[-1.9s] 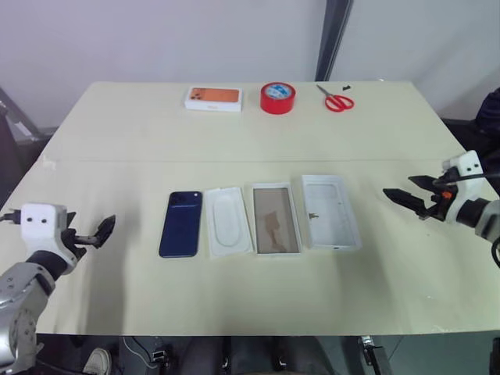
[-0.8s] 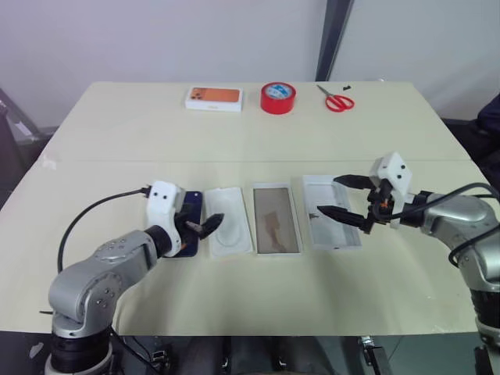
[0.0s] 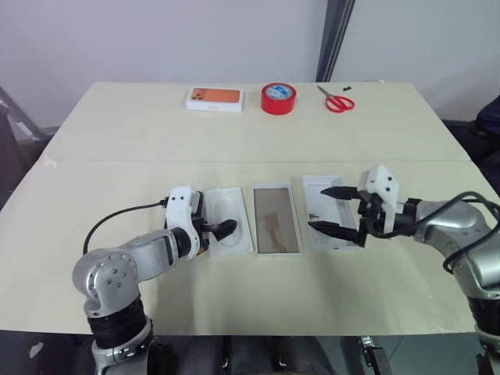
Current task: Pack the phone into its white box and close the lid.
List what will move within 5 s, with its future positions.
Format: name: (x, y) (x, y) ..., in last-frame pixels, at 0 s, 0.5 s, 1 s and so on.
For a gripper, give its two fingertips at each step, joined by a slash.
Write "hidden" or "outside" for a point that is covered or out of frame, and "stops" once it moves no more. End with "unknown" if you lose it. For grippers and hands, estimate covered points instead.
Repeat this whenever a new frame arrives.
white insert tray: (228, 221) (235, 222) (225, 192) (214, 186) (212, 184) (224, 192) (233, 198) (241, 203) (243, 207) stops
white box base with brown interior: (276, 220) (279, 220) (279, 221) (273, 221) (253, 209) (251, 209) (249, 209) (247, 209) (243, 209) stops
left gripper: (237, 222)/(219, 232) (228, 233)/(223, 222) (211, 192)/(213, 201) (200, 187)/(201, 197) (198, 184)/(198, 195) (211, 188)/(212, 199) (216, 182)/(215, 191) (221, 176)/(219, 184) (205, 185)/(200, 188) (192, 226)/(174, 212) (176, 225)/(154, 213)
right gripper: (308, 223)/(320, 192) (298, 243)/(306, 209) (282, 267)/(285, 233) (265, 258)/(267, 251) (244, 245)/(247, 234) (256, 243)/(258, 214) (256, 223)/(258, 203) (256, 202)/(258, 192) (249, 186)/(252, 183) (237, 191)/(240, 188) (233, 201)/(236, 198)

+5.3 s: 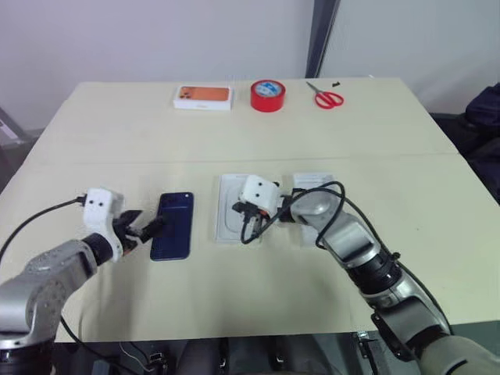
dark blue phone: (173, 226) (176, 225) (180, 225) (179, 223) (178, 223) (183, 224) (194, 214) (235, 193) (246, 204) stops
left gripper: (166, 218)/(142, 211) (171, 218)/(148, 220) (183, 221)/(166, 230) (184, 223)/(176, 231) (181, 221)/(173, 231) (181, 220)/(173, 228) (186, 213)/(182, 220) (229, 193)/(224, 200) (251, 195)/(235, 205) (247, 201)/(239, 206) (226, 205)/(220, 205)
right gripper: (232, 208)/(234, 205) (210, 216)/(212, 212) (194, 233)/(195, 228) (193, 233)/(195, 228) (193, 233)/(194, 228) (196, 223)/(197, 218) (216, 205)/(218, 201) (266, 182)/(268, 179) (272, 186)/(274, 183) (271, 187)/(274, 184) (269, 202)/(271, 198)

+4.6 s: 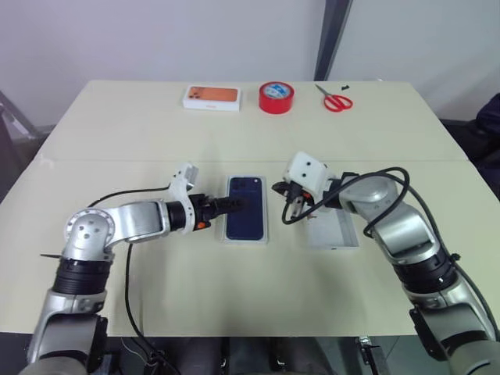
dark blue phone: (245, 208) (245, 208) (254, 210) (277, 219) (293, 226) stops
white box base with brown interior: (245, 209) (245, 209) (255, 211) (278, 220) (294, 227) stops
white box lid with blue phone picture: (330, 213) (330, 213) (332, 213) (342, 214) (350, 214) (346, 213) (341, 211) (337, 182) (306, 165) (287, 197) (280, 220)
left gripper: (245, 202)/(239, 206) (221, 206)/(216, 205) (228, 208)/(224, 204) (256, 215)/(250, 210) (270, 223)/(263, 216) (264, 222)/(257, 213) (258, 224)/(253, 213) (241, 205)/(235, 196) (225, 183)/(217, 176) (255, 195)/(249, 186) (275, 199)/(269, 191)
right gripper: (271, 187)/(273, 184) (269, 205)/(271, 202) (272, 215)/(273, 211) (292, 223)/(294, 219) (310, 227)/(311, 223) (317, 228)/(332, 216) (321, 226)/(336, 216) (323, 193)/(333, 192) (302, 168)/(312, 172) (295, 183)/(302, 188) (307, 197)/(313, 198)

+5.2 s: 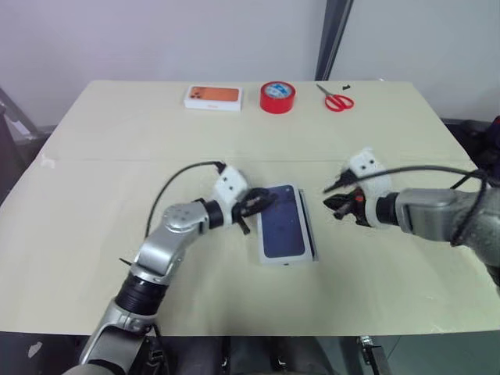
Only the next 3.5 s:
white box base with brown interior: (290, 227) (294, 227) (295, 227) (297, 227) stops
white box lid with blue phone picture: (284, 224) (287, 224) (294, 223) (296, 224) (299, 226) stops
left gripper: (277, 196)/(270, 191) (259, 229)/(253, 220) (268, 227)/(263, 217) (271, 227)/(266, 217) (273, 227)/(268, 217) (274, 219)/(268, 210) (275, 209)/(269, 201) (255, 194)/(250, 187)
right gripper: (323, 202)/(331, 198) (309, 215)/(312, 212) (315, 216)/(317, 213) (317, 223)/(320, 220) (330, 216)/(333, 213) (326, 225)/(330, 221) (320, 235)/(324, 232) (328, 219)/(332, 216)

